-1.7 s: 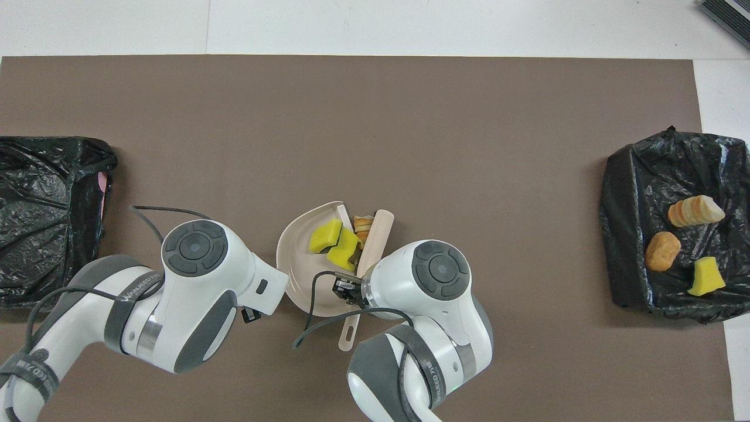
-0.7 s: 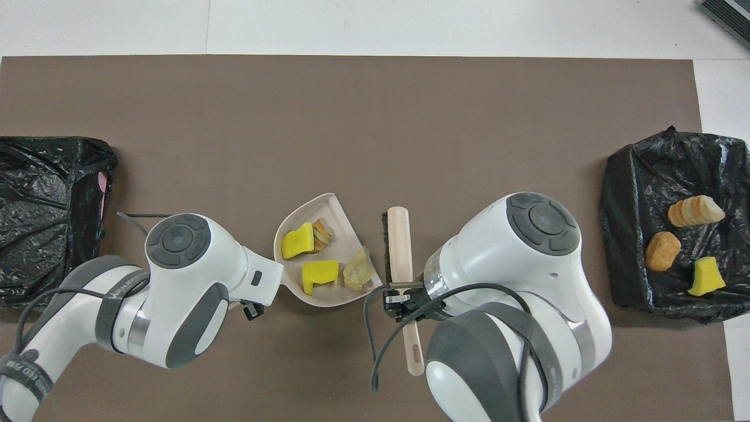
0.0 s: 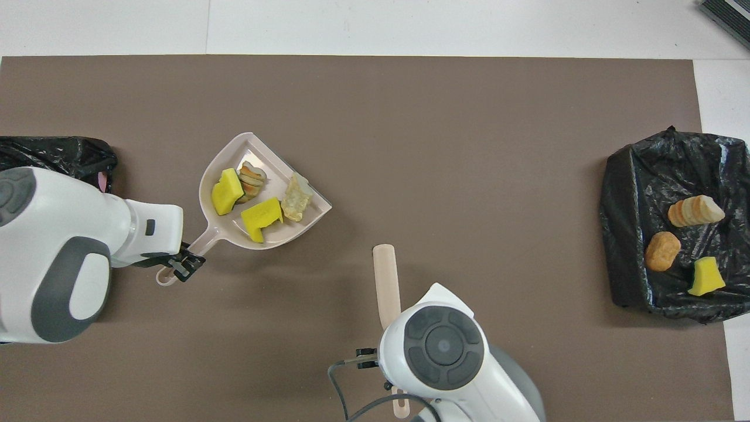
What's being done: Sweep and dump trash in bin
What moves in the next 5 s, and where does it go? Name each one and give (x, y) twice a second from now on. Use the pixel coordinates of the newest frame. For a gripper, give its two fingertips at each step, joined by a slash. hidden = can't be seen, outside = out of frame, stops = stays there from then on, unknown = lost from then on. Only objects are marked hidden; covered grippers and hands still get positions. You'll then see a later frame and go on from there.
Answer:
beige dustpan: (251, 200) (161, 187) (68, 183) (6, 199) (0, 220) (0, 224) (0, 220) (0, 209) (0, 193) hidden hidden
beige hand brush: (391, 328) (371, 352) (358, 366) stops
yellow sponge piece: (226, 191) (133, 178) (79, 171) hidden hidden hidden hidden (14, 180) (22, 173) (18, 171) (11, 168)
notched yellow sponge piece: (261, 218) (174, 201) (76, 197) (11, 205) hidden hidden hidden hidden (2, 201) (9, 204) (16, 205)
striped bread piece: (252, 179) (160, 166) (64, 162) (4, 168) hidden hidden hidden (48, 202) (54, 200) stops
pale bread piece: (296, 197) (209, 175) (113, 169) (29, 190) (2, 215) (9, 231) (34, 241) (49, 247) stops
robot's left gripper: (199, 260)/(189, 249) (115, 245)/(103, 237) (5, 254)/outside outside outside outside outside outside outside outside outside
robot's right gripper: (404, 353)/(390, 354) (380, 385)/(367, 387) (364, 395)/(352, 396) (381, 379)/(340, 380) (425, 325)/(372, 331) (506, 255)/(452, 268) (596, 212)/(541, 229) (667, 204)/(609, 212) (701, 195)/(638, 195) (712, 210)/(647, 209) (713, 221)/(648, 217)

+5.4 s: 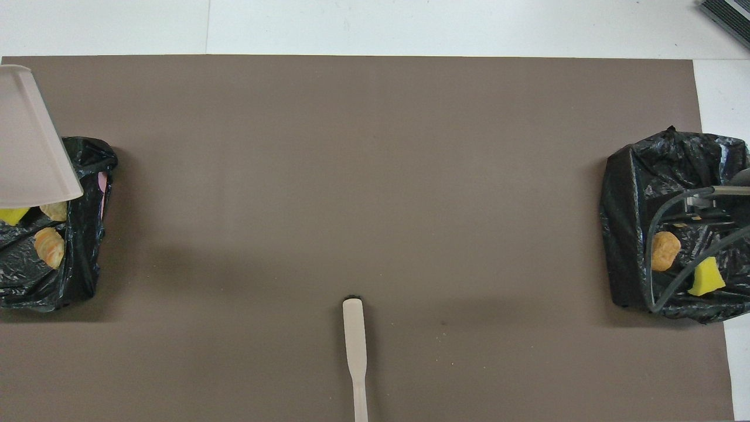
beige dustpan: (2, 152) (51, 140) (151, 136) (256, 150) (328, 166) (359, 179) (365, 189) stops
robot's left gripper: outside outside (94, 202)/(77, 192) (235, 216)/(218, 211) (336, 228)/(321, 226) (358, 228)/(343, 227) (370, 235)/(356, 235) (370, 233)/(352, 234) (356, 212)/(312, 217) (281, 194)/(232, 200) (203, 195)/(151, 200)

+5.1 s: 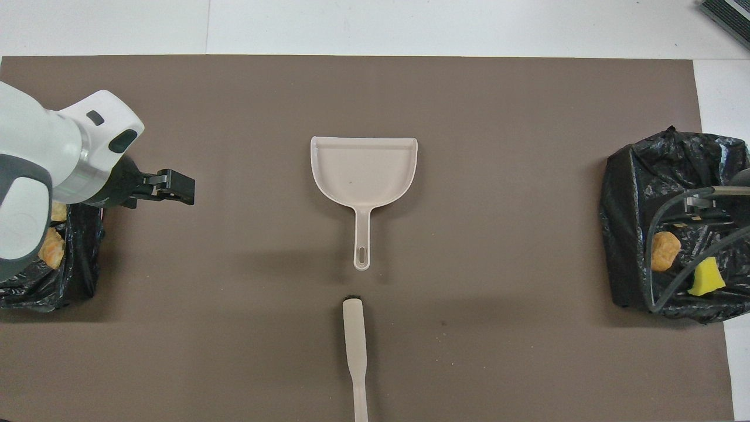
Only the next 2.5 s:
robot's left gripper: (184, 196)/(130, 200) (117, 208)/(53, 201) (69, 212)/(2, 212) (71, 213)/(1, 214) (47, 215)/outside (45, 212)/outside

